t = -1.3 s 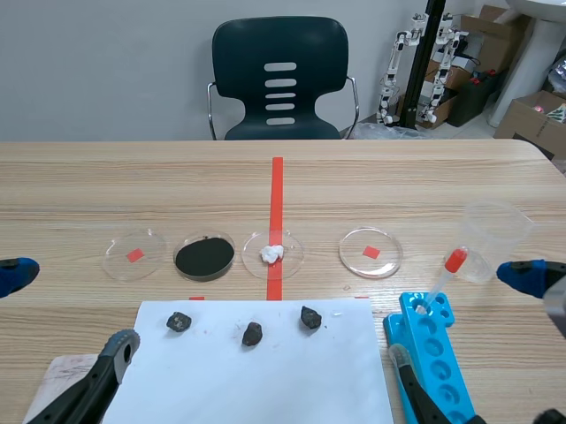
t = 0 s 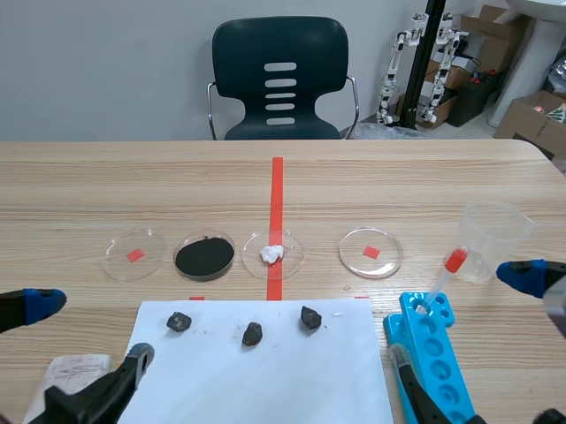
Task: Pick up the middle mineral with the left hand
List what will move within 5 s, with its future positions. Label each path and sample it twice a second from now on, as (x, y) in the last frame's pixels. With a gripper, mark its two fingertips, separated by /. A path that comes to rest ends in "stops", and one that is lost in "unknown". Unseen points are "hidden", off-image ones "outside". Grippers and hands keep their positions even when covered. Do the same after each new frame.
small dark mineral rock: (253, 334) (253, 334) (253, 334) (253, 334) (253, 334) (253, 334) (253, 334) hidden hidden (189, 232) (182, 232)
robot's left gripper: (66, 299)/(142, 344) (124, 297)/(196, 319) (174, 286)/(251, 303) (212, 308)/(286, 320) (221, 318)/(291, 328) (229, 325)/(279, 332) (239, 330)/(267, 334) (247, 330)/(259, 332) (252, 303)/(265, 305) (198, 242)/(212, 244) (187, 219)/(202, 227)

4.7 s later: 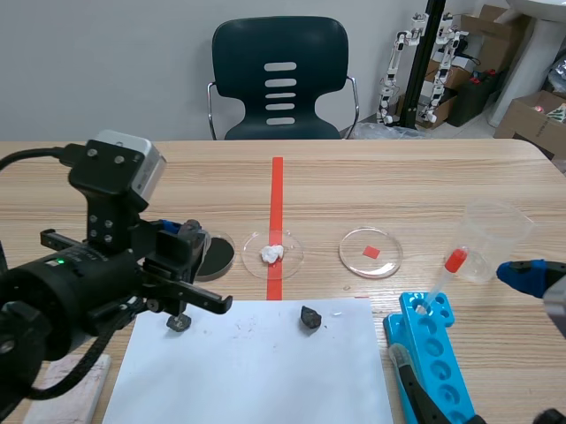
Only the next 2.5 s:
small dark mineral rock: (189, 232) (178, 232) (152, 238) stops
robot's left gripper: (191, 231)/(205, 235) (183, 226)/(199, 236) (157, 234)/(173, 243) stops

